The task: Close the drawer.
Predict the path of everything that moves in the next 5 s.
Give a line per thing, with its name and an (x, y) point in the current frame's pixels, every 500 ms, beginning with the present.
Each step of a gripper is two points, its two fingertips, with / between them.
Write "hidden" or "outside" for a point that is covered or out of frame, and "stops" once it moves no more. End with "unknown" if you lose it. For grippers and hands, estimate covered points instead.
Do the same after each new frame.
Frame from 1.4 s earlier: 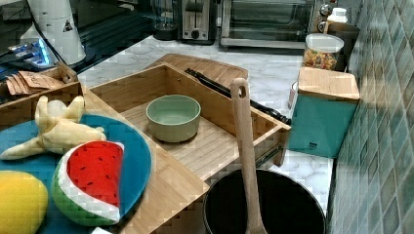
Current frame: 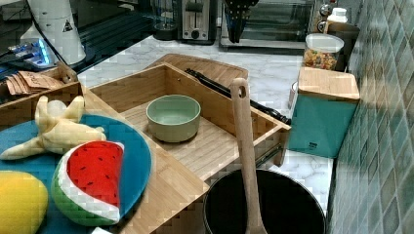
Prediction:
wooden drawer with black handle: (189, 120) (189, 120) (189, 120) (189, 120) (189, 120) (189, 120) (189, 120) (179, 124) (160, 134) (129, 149) (119, 155)
light green bowl: (173, 118) (173, 118) (173, 118) (173, 118) (173, 118) (173, 118) (173, 118) (162, 124) (155, 127) hidden hidden
black robot gripper: (233, 43)/(237, 43) (243, 51)/(247, 51) (254, 59)/(258, 59) (254, 71)/(259, 72) (251, 81)/(256, 82) (240, 87)/(245, 88) (230, 92)/(235, 94) (219, 97)/(224, 98) (202, 106)/(207, 107) (173, 120)/(178, 122) (163, 126)/(168, 127)

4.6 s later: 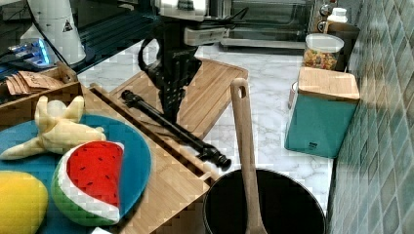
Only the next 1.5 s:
wooden drawer with black handle: (123, 153) (118, 156) (113, 159) (109, 161)
black robot gripper: (168, 123)/(173, 125) (162, 126)/(167, 128) (157, 129)/(162, 130) (153, 131)/(158, 133)

